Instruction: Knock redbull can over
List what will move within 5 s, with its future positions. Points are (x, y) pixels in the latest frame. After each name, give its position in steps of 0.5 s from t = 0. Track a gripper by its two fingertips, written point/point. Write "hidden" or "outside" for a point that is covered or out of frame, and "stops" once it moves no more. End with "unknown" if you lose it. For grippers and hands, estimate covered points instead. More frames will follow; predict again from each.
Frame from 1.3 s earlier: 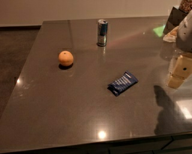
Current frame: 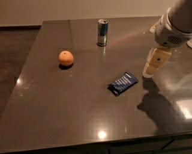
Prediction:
robot gripper: (146, 76)/(148, 60) (132, 69)/(139, 53) (118, 62)/(129, 46) (108, 55)/(121, 39) (103, 49)/(118, 33) (99, 45)/(116, 29) (95, 39)/(112, 25) (93, 37)/(111, 24) (92, 35)/(109, 24) (96, 32)/(105, 26) (99, 30)/(105, 26)

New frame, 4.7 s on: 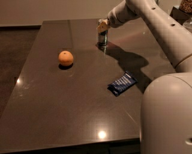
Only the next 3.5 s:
blue and silver Red Bull can: (103, 32) (105, 31) (109, 32) (113, 36) (115, 42) (117, 48) (116, 54) (115, 58)
robot gripper: (97, 31)/(103, 26) (100, 30)/(105, 26) (103, 32)/(109, 28) (108, 37)/(112, 31) (111, 44)/(114, 37) (113, 51)/(115, 43) (113, 57)/(115, 49) (112, 61)/(113, 51)

